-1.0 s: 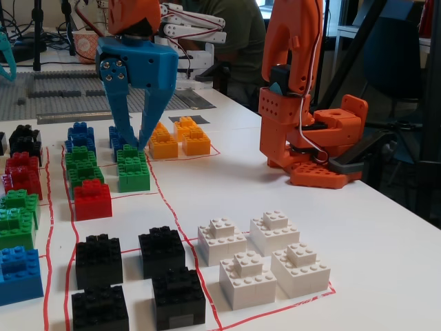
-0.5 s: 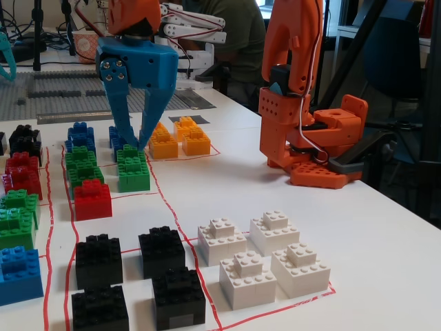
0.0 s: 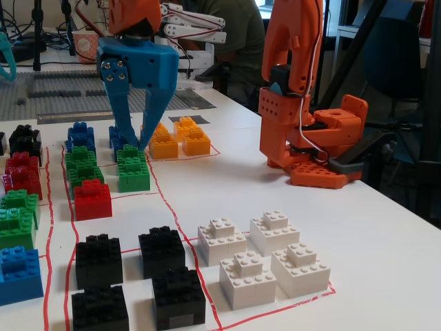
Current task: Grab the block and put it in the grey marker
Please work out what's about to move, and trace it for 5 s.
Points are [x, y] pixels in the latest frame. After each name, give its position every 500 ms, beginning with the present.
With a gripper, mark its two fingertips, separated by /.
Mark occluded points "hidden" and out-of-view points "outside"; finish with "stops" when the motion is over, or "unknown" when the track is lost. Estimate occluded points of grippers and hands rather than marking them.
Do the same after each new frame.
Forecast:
red lego block: [92, 200] [92, 200] [92, 200] [92, 200] [92, 200] [92, 200] [93, 200] [101, 185] [124, 110] [135, 78] [159, 88]
gripper: [137, 150]/[137, 150] [137, 150]/[137, 150] [147, 153]/[147, 153] [145, 172]/[117, 171] [121, 180]/[80, 181] [124, 191]/[80, 196] [113, 202]/[75, 206] [117, 202]/[92, 205] [136, 121]/[113, 121] [146, 86]/[128, 86] [171, 97]/[156, 98]

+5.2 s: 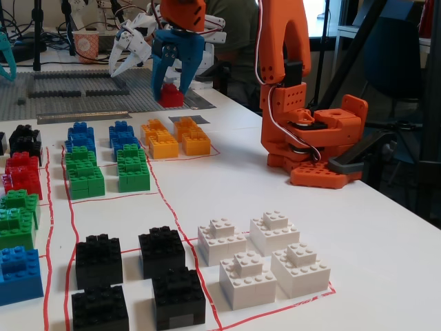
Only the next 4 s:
red lego block: [170, 96] [187, 101] [187, 112] stops
gripper: [178, 97]/[165, 98] [194, 100]/[182, 101] [197, 112]/[182, 114] [196, 101]/[174, 102] [181, 84]/[165, 85] [162, 114]/[162, 114] [152, 128]/[152, 128] [156, 138]/[156, 138] [147, 134]/[147, 134]

